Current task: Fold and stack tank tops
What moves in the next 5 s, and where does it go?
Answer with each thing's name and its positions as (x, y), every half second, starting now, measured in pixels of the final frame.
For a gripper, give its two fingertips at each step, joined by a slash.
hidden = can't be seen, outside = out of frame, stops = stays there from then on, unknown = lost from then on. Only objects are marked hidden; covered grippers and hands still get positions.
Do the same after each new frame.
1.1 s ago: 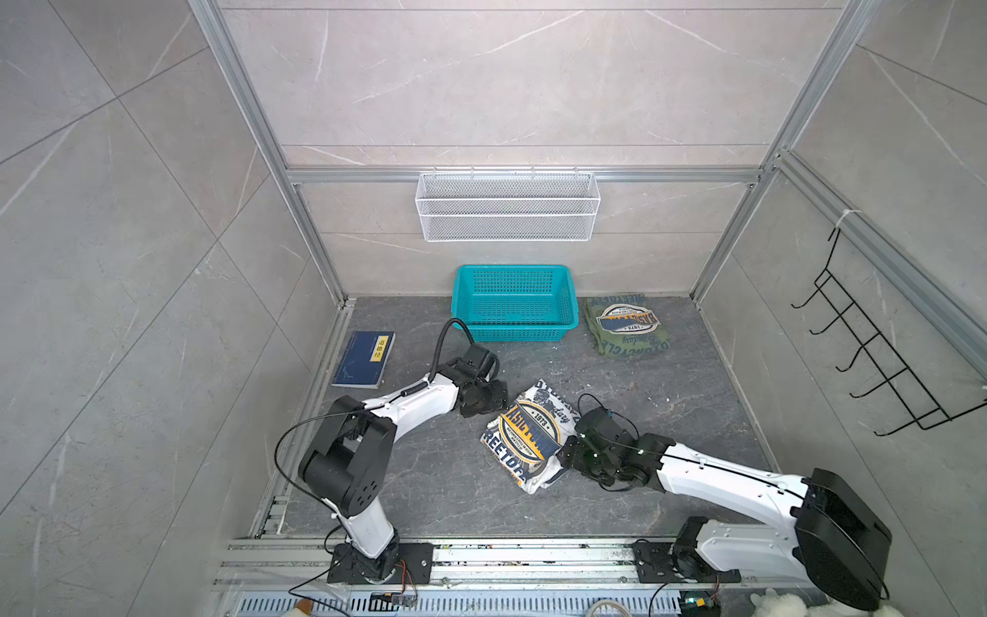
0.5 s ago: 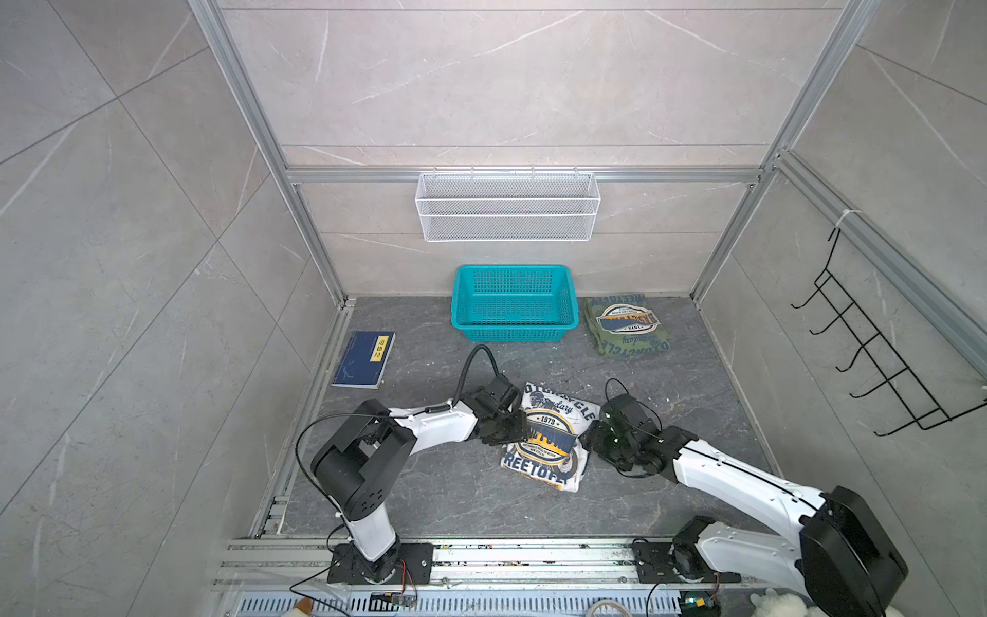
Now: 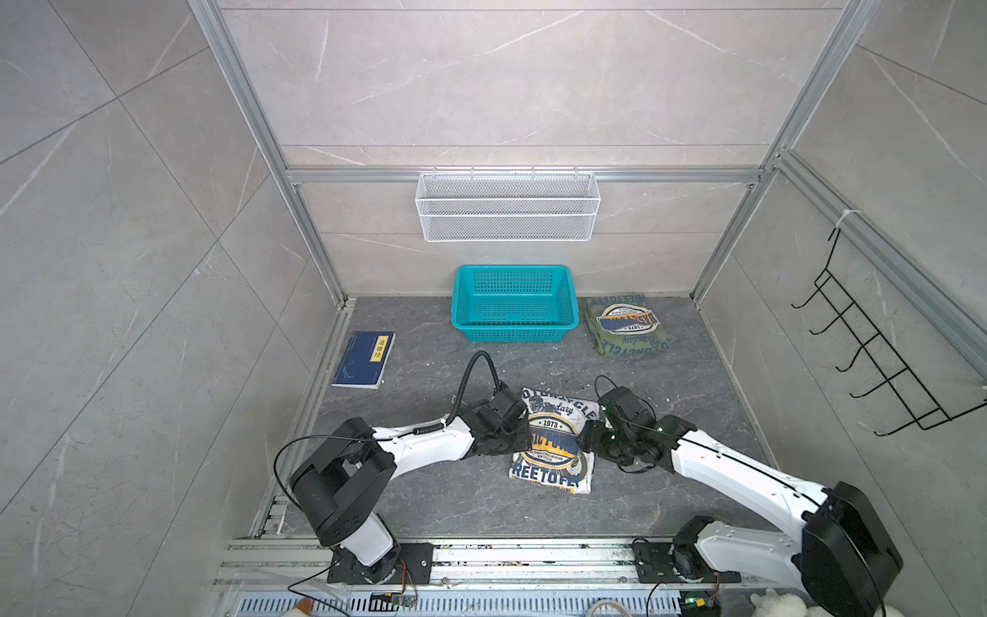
white printed tank top: (557, 440) (561, 440) (562, 440) (566, 438) (592, 415) (623, 352) (634, 334) (635, 323) (629, 316) stops
robot's left gripper: (512, 443)/(533, 440) (511, 446)/(531, 443) (518, 440)/(538, 436) (539, 435)/(547, 433) (570, 407)/(571, 407) (611, 346)/(611, 345) (618, 337)/(619, 337) (619, 313)/(619, 313) (617, 310)/(618, 310) (610, 309)/(618, 308) (602, 320)/(619, 320)
robot's right gripper: (577, 440)/(600, 448) (597, 450)/(604, 453) (587, 440)/(603, 447) (592, 445)/(596, 447) (617, 412)/(619, 413) (645, 349)/(646, 350) (661, 335)/(662, 336) (662, 310)/(664, 311) (657, 308)/(658, 309) (656, 298)/(657, 299) (653, 297)/(654, 298)

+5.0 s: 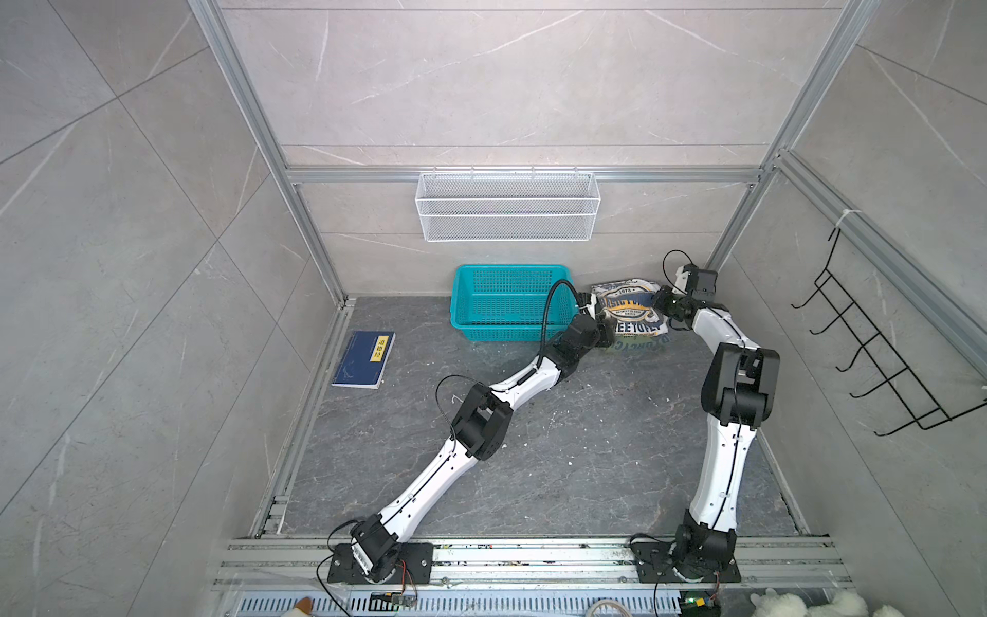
robot's left gripper: (602, 320)/(619, 320) (609, 320)/(627, 321) (613, 317)/(630, 318) (618, 330)/(621, 330) (620, 334)/(620, 334) (615, 329)/(626, 330) (612, 324)/(622, 324) (617, 331)/(617, 331) (631, 330)/(631, 330) (607, 346)/(612, 347) (492, 355)/(528, 362)
robot's right gripper: (653, 297)/(654, 298) (651, 304)/(666, 313) (656, 312)/(670, 323) (657, 313)/(666, 320) (657, 317)/(664, 323) (656, 319)/(664, 325) (655, 319)/(663, 325) (657, 323)/(658, 323) (666, 323)/(666, 323) (661, 321)/(674, 331) (665, 358)/(686, 371)

